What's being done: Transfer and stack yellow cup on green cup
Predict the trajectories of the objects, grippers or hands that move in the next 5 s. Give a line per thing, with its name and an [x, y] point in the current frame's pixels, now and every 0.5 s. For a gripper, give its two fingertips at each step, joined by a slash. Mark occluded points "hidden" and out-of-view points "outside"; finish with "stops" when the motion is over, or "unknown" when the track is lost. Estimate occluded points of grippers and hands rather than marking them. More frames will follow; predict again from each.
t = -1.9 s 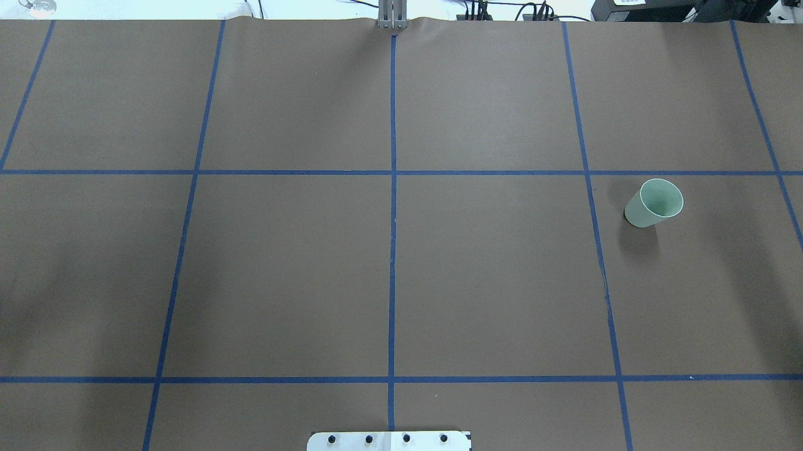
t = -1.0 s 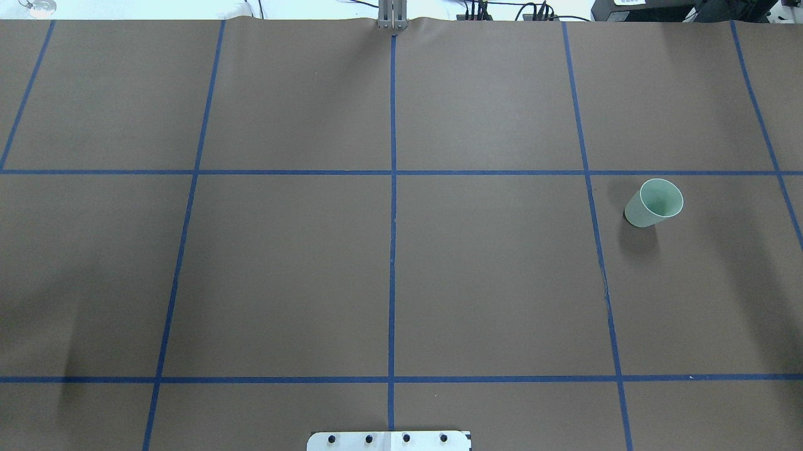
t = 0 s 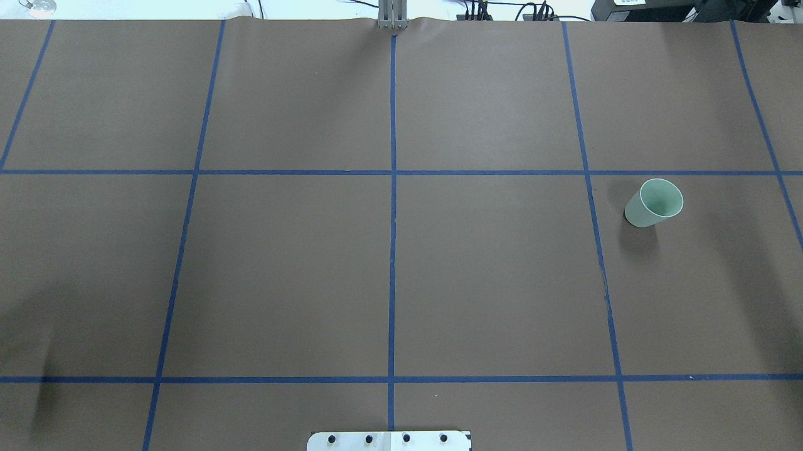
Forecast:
robot's left gripper: outside outside outside outside outside outside outside outside outside outside outside/[11, 124]

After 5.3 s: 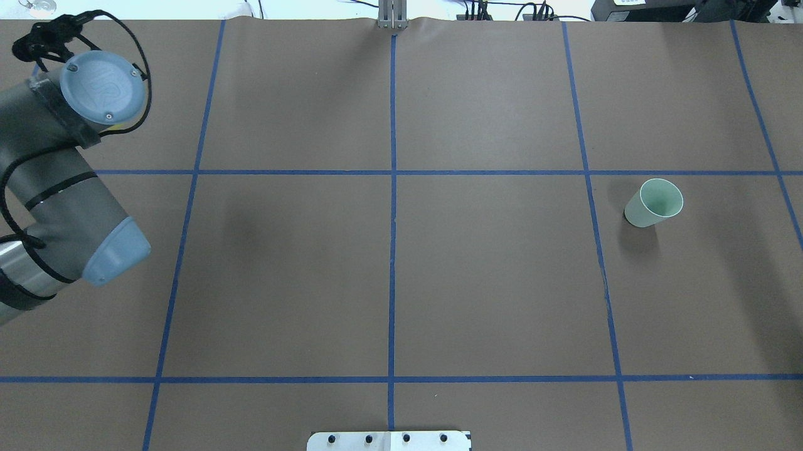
yellow cup: [110, 108] [224, 101] [296, 129] [364, 161] [406, 187] [417, 205] [429, 218] [432, 224] [417, 228] [410, 232] [413, 235]
robot's left gripper: [84, 112]/[118, 90] [212, 102]/[248, 90] [317, 126]/[354, 130] [373, 150]/[409, 161] [401, 178]/[435, 195] [411, 200]/[442, 217] [424, 208]/[451, 232] [433, 213]/[457, 240] [412, 217]/[433, 245] [409, 222]/[430, 250] [412, 224]/[433, 252]
robot's right gripper: outside outside outside outside [674, 148]/[717, 142] [574, 148]/[616, 141] [536, 146]/[575, 136] [499, 154]/[536, 146] [473, 170]/[510, 165] [450, 183]/[490, 180] [439, 201]/[478, 200]

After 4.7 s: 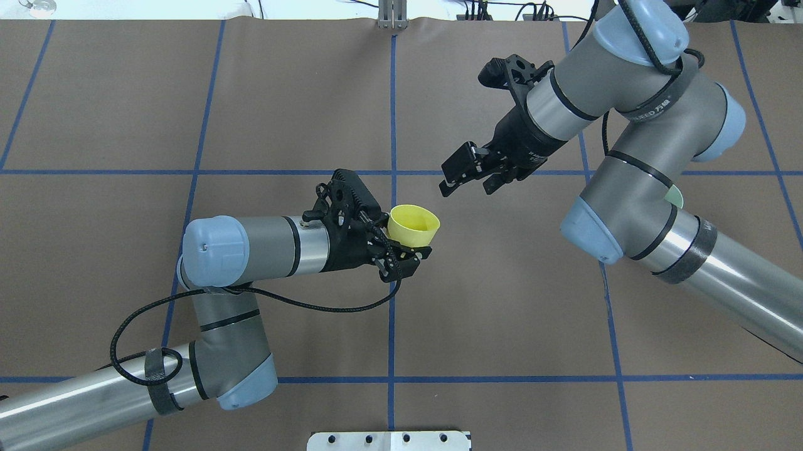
yellow cup: [410, 233] [414, 235] [421, 237] [427, 239] [430, 239] [430, 239] [430, 239] [430, 239] [429, 239] [430, 239] [441, 240]
robot's left gripper: [410, 223]/[431, 251] [413, 224]/[434, 252] [420, 226]/[442, 255] [426, 229]/[448, 258] [428, 229]/[449, 258] [429, 229]/[450, 258] [429, 229]/[450, 258] [429, 229]/[451, 258] [430, 229]/[451, 258] [426, 225]/[458, 260] [427, 225]/[460, 258]
robot's right gripper: [444, 191]/[485, 189] [439, 202]/[478, 201] [438, 203]/[475, 202] [434, 210]/[468, 209] [432, 220]/[461, 219] [436, 225]/[453, 224] [437, 229]/[452, 228] [441, 230]/[452, 229] [445, 229]/[448, 229] [445, 229]/[448, 229] [457, 233]/[459, 233]

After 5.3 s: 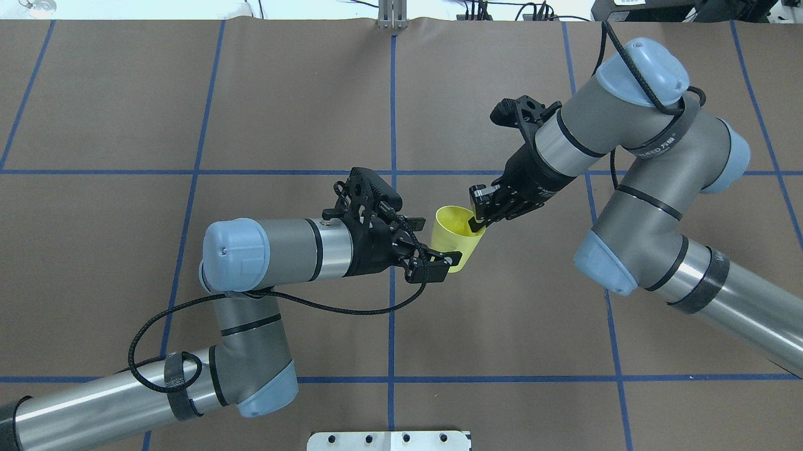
yellow cup: [455, 238] [512, 176] [587, 159] [665, 147] [684, 164] [680, 176] [673, 186] [669, 189] [665, 191] [662, 194] [660, 197]
robot's left gripper: [428, 225]/[461, 257] [425, 222]/[458, 254] [405, 211]/[439, 239] [384, 198]/[420, 223] [382, 196]/[417, 220] [381, 196]/[417, 220] [381, 196]/[416, 221] [381, 197]/[416, 222] [380, 197]/[416, 221] [380, 197]/[416, 222] [362, 185]/[397, 208]
robot's right gripper: [473, 226]/[475, 226] [527, 171]/[529, 171] [617, 117]/[619, 117] [684, 136]/[687, 135] [708, 152]/[710, 152] [696, 166]/[699, 166] [693, 173]/[696, 172] [692, 174]/[695, 174] [686, 178]/[688, 177] [667, 180]/[694, 173] [669, 171]/[717, 160]

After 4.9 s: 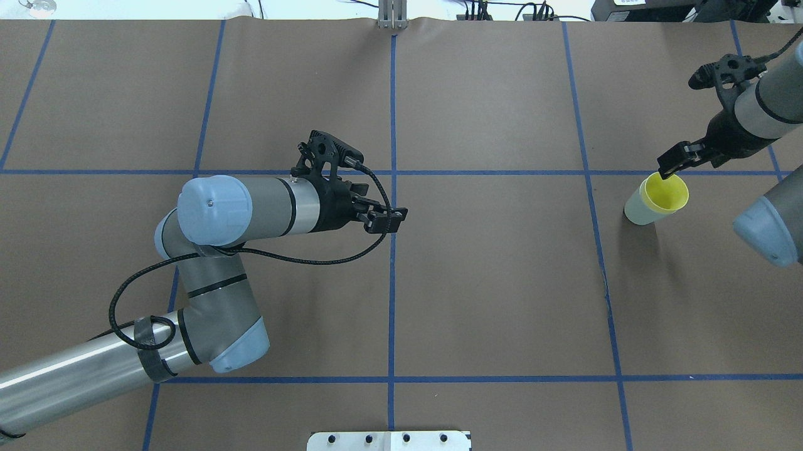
robot's left gripper: [369, 189]/[404, 212] [287, 136]/[322, 154] [190, 92]/[228, 111] [71, 101]/[109, 123] outside outside outside outside outside outside outside
robot's right gripper: [665, 174]/[712, 162] [711, 153]/[762, 145] [762, 146]/outside outside outside outside outside outside outside stops

